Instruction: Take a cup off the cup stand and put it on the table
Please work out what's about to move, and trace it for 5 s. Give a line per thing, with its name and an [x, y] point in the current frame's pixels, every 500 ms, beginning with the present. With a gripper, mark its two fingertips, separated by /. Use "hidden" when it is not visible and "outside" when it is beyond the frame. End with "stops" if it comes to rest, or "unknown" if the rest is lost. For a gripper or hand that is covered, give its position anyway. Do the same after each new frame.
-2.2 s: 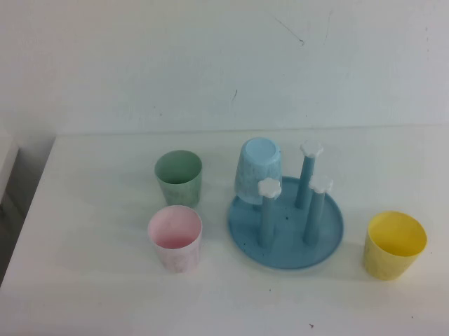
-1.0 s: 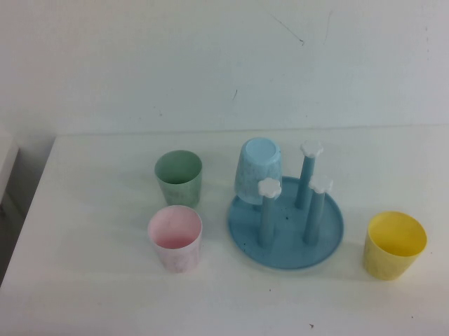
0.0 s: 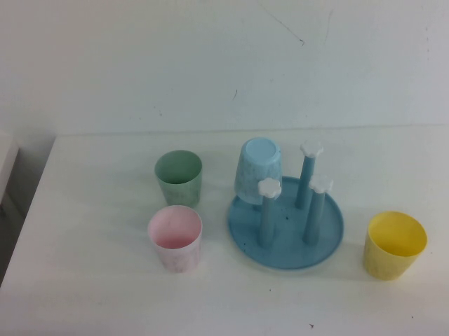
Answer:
light blue cup: [258, 171] [258, 171] [258, 171] [258, 171] [258, 171] [258, 171] [258, 171] [259, 172] [262, 171] [267, 150] [331, 102]
robot's left gripper: outside outside outside outside outside [159, 118]/[159, 118] [270, 137]/[273, 140] [247, 138]/[287, 159] [257, 147]/[285, 163] [258, 132]/[288, 147] [275, 46]/[317, 51]

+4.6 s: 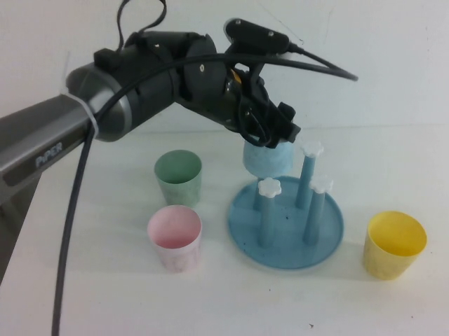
light blue cup: [268, 146] [346, 91] [425, 36] hidden hidden [448, 83] [432, 126] [414, 166] [402, 185] stops
robot's left gripper: [258, 118]/[289, 133] [291, 24]/[338, 19] outside outside outside [298, 200]/[299, 200] [219, 262]/[220, 262] [171, 305]/[171, 305] [178, 277]/[178, 277] [86, 184]/[86, 184] [39, 259]/[39, 259]
robot's right gripper: outside outside outside outside outside outside [447, 132]/[448, 131] [399, 191]/[400, 190] [385, 168]/[400, 160] [425, 93]/[426, 93] outside

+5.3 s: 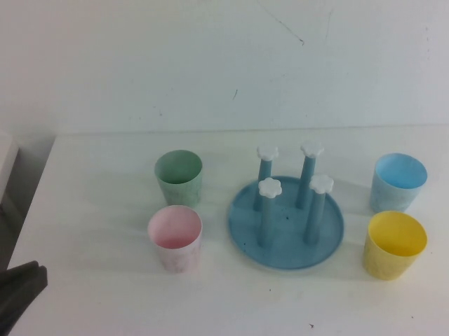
robot's left gripper: [37, 272]/[37, 272] [37, 272]/[37, 272] [37, 272]/[38, 272] [38, 273]/[38, 273] outside outside outside stops

